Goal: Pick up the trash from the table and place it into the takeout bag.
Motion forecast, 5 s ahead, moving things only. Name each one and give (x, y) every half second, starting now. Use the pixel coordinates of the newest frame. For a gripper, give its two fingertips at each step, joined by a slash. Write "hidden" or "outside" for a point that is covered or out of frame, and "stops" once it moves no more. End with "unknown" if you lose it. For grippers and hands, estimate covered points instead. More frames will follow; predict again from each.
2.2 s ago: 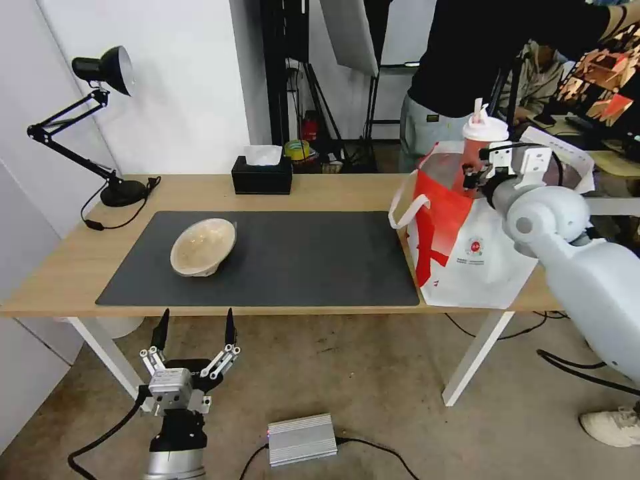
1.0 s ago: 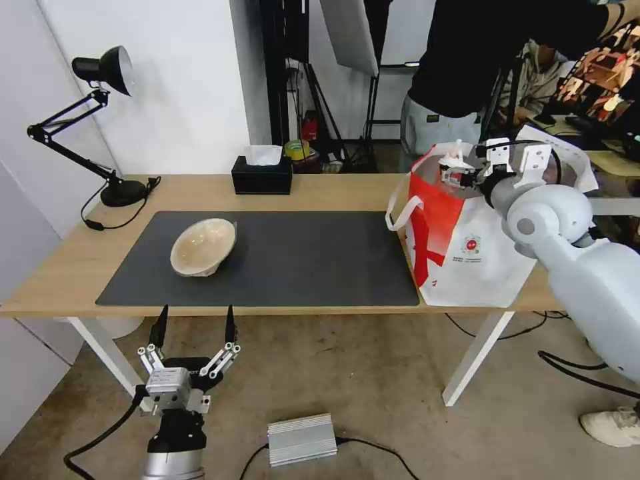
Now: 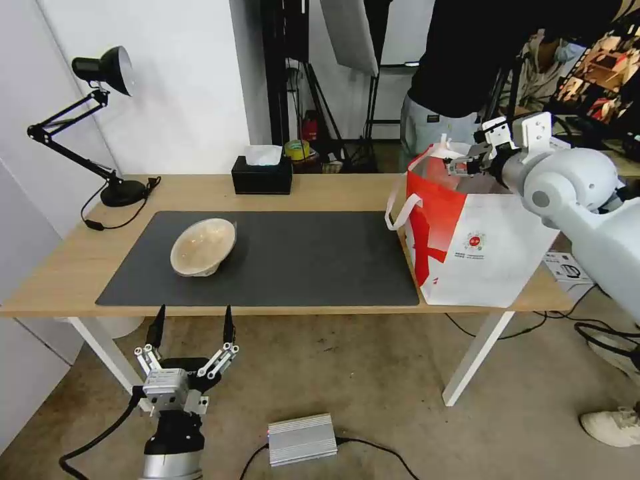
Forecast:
red drink cup with white lid and straw: (442, 187) (440, 187) (442, 188) (455, 204) (457, 207) stops
robot's right gripper: (490, 144)/(445, 159) (485, 141)/(441, 159) (489, 138)/(447, 163) (482, 141)/(446, 172) (483, 139)/(445, 168) (474, 127)/(425, 134) (471, 153)/(419, 155) (450, 234)/(397, 239) (443, 301)/(389, 305) (440, 329)/(387, 331) (441, 325)/(387, 327)

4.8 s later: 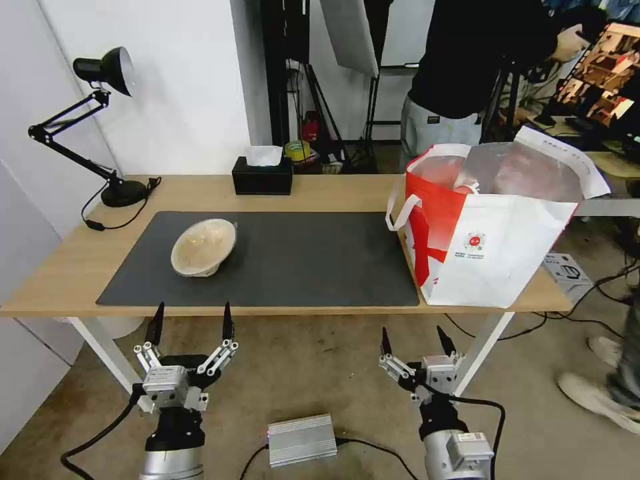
robot's left gripper: (161, 308)/(229, 306) (163, 310)/(231, 308) (161, 309)/(229, 307) (147, 302)/(213, 296) (122, 295)/(162, 265) (132, 286)/(154, 246) (144, 286)/(161, 246) (155, 286)/(172, 249) (159, 291)/(175, 255) (171, 291)/(187, 256) (185, 289)/(200, 254)

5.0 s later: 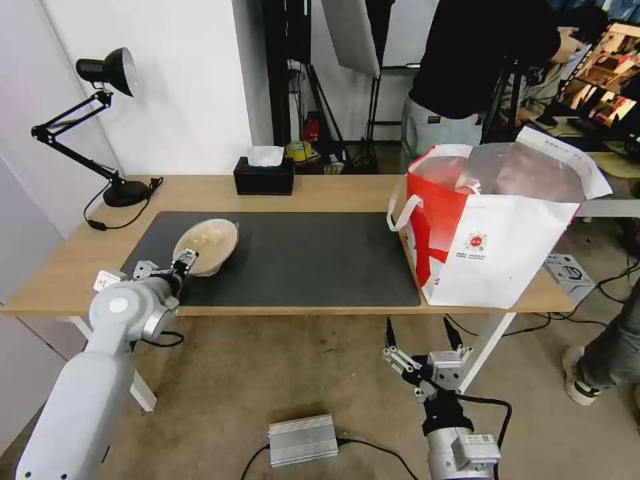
beige disposable bowl: (206, 247) (213, 244) (220, 244) (223, 244) (223, 244) (223, 244) (225, 242) (228, 237) (232, 227) (236, 217) (259, 183)
robot's left gripper: (185, 289)/(200, 254) (192, 287)/(208, 252) (203, 283)/(218, 249) (201, 277)/(216, 241) (202, 272)/(216, 237) (208, 274)/(223, 239) (215, 272)/(230, 237) (219, 264)/(228, 243) (219, 256)/(220, 253) (220, 242)/(220, 242) (232, 220)/(232, 219)

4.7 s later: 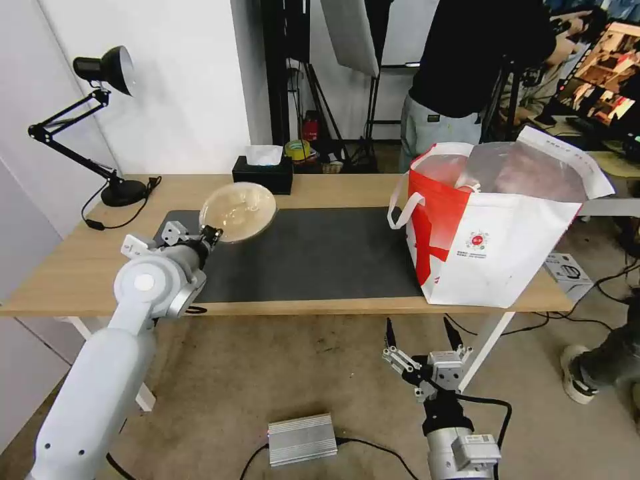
beige disposable bowl: (238, 213) (277, 157) (328, 111) (390, 96) (434, 108) (468, 123) (489, 129) (485, 140) (478, 151) (478, 159) hidden
robot's left gripper: (221, 231)/(221, 231) (245, 197)/(245, 196) (304, 132)/(304, 132) (365, 115)/(365, 115) (402, 127)/(402, 127) (429, 144)/(429, 143) (452, 146)/(452, 146) (448, 152)/(448, 152) (438, 163)/(439, 163) (439, 171)/(440, 171) (432, 159)/(450, 159)

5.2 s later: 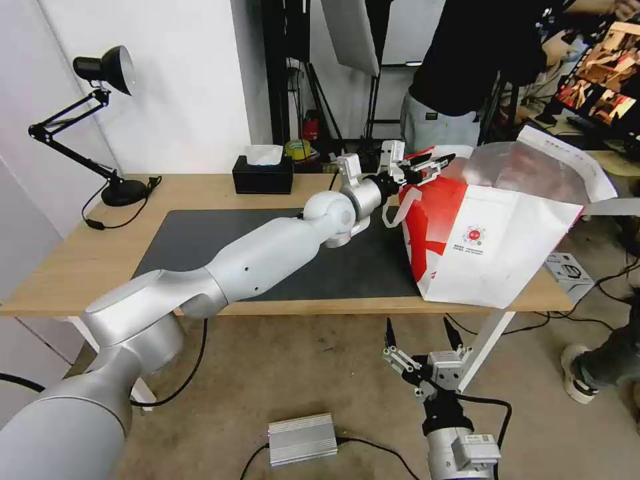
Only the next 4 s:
robot's left gripper: (428, 157)/(453, 157) (408, 114)/(451, 116) (307, 128)/(346, 139) (246, 207)/(288, 224) (228, 255)/(278, 272) (226, 301)/(279, 311) (215, 305)/(268, 310) (199, 309)/(253, 308) (198, 310)/(252, 308)

